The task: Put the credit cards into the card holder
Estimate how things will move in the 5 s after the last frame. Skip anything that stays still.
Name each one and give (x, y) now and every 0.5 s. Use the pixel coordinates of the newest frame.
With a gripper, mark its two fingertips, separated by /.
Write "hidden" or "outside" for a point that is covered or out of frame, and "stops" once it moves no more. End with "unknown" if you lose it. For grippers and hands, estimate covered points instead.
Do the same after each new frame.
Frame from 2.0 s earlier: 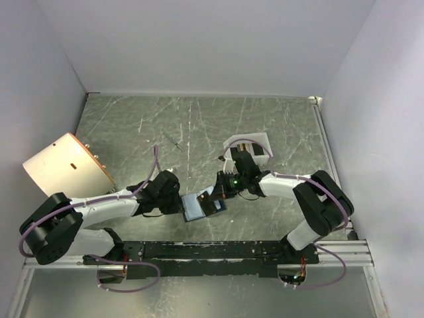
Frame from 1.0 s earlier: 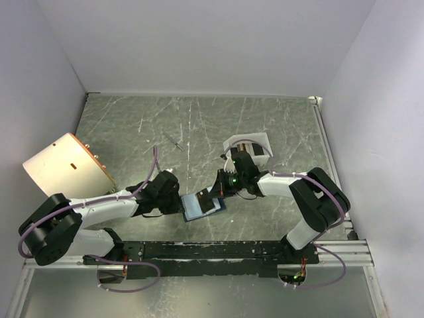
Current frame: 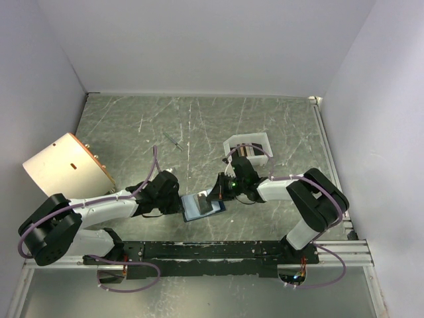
black credit card: (204, 203) (204, 203) (203, 204) (203, 204) (202, 204) (201, 205) (197, 206) stops
robot's right gripper: (207, 199)/(208, 199) (207, 199)/(208, 199) (205, 200)/(209, 200) (203, 202)/(209, 202) (201, 203)/(206, 203) (201, 203)/(209, 202) (200, 205)/(204, 204) stops

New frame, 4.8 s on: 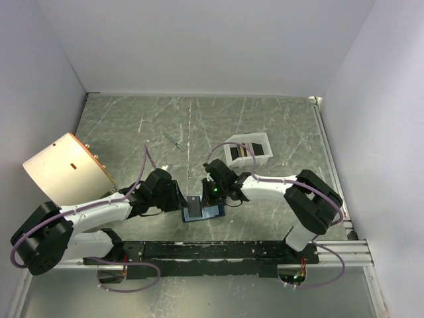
black credit card: (194, 207) (194, 207) (195, 207) (197, 206) (201, 205) (206, 204) (211, 203) (216, 202) stops
robot's left gripper: (183, 206)/(188, 205) (185, 206)/(191, 204) (187, 206)/(193, 204) (190, 205)/(194, 204) (193, 204)/(197, 203) (201, 200)/(205, 198) (209, 196)/(213, 194) (211, 194)/(215, 193) (202, 192)/(206, 191) (190, 192)/(195, 192) (189, 191)/(195, 191)
robot's right gripper: (201, 206)/(202, 205) (201, 206)/(203, 206) (201, 206)/(202, 206) (205, 204)/(207, 204) (210, 202)/(212, 202) (215, 196)/(220, 196) (224, 195)/(230, 195) (233, 192)/(239, 192) (242, 146)/(251, 146) (238, 143)/(255, 141) (236, 151)/(256, 146)

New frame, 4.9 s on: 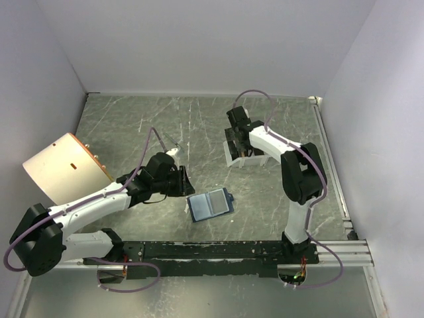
white card tray: (248, 149) (248, 149) (248, 149) (250, 150) (251, 150) (252, 150) (253, 150) (254, 150) stops
robot's right gripper: (237, 151)/(256, 146) (238, 150)/(257, 144) (248, 148)/(262, 143) (254, 147)/(265, 143) (257, 149)/(266, 146) (260, 147)/(269, 144) (263, 145)/(270, 143) (264, 145)/(267, 145) (264, 145)/(266, 144) (262, 142)/(263, 142) (259, 139)/(259, 139)

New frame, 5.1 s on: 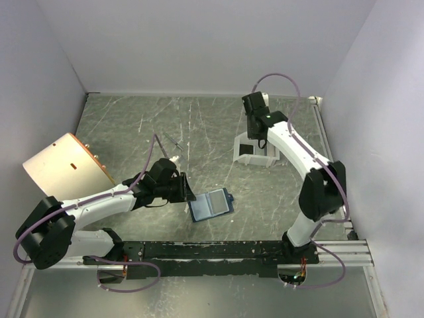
black credit card: hidden (238, 155) (220, 179) (217, 189) (215, 196) (215, 198) (214, 200) stops
robot's left gripper: (192, 199)/(196, 199) (194, 201)/(194, 201) (193, 206)/(193, 206) (192, 208)/(192, 208) (193, 208)/(193, 208) (194, 208)/(194, 208) (192, 208)/(192, 208) (188, 209)/(190, 209) (192, 208)/(193, 208) stops
robot's right gripper: (257, 136)/(258, 136) (239, 149)/(240, 149) (221, 173)/(222, 173) (216, 184)/(217, 184) (216, 190)/(217, 190) (216, 191)/(216, 191) (215, 193)/(216, 193) stops

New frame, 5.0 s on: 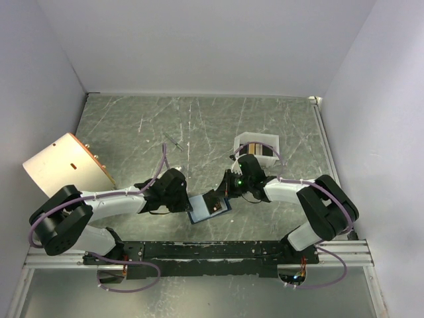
robot's right gripper: (213, 195)/(214, 195) (213, 198)/(213, 198) (212, 198)/(212, 198) (212, 198)/(213, 198) (211, 199)/(212, 199) (211, 197)/(212, 197) (211, 196)/(212, 196) (209, 198)/(212, 198) (210, 198)/(215, 199) (207, 203)/(211, 203) (207, 200)/(213, 199)

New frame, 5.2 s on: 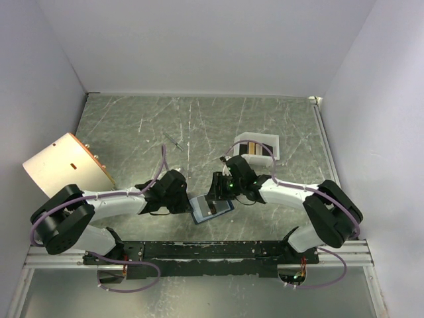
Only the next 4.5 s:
robot's left gripper: (193, 210)/(193, 210) (193, 210)/(193, 210) (193, 210)/(193, 210) (192, 208)/(193, 208) (188, 198)/(200, 196) (184, 184)/(203, 186) (181, 181)/(200, 186) stops
robot's right gripper: (206, 198)/(213, 198) (203, 201)/(212, 200) (201, 203)/(208, 202) (202, 202)/(210, 201) (213, 165)/(225, 165) (238, 145)/(255, 145) (243, 143)/(261, 141) (247, 147)/(264, 144) (256, 147)/(268, 145) (261, 147)/(273, 144)

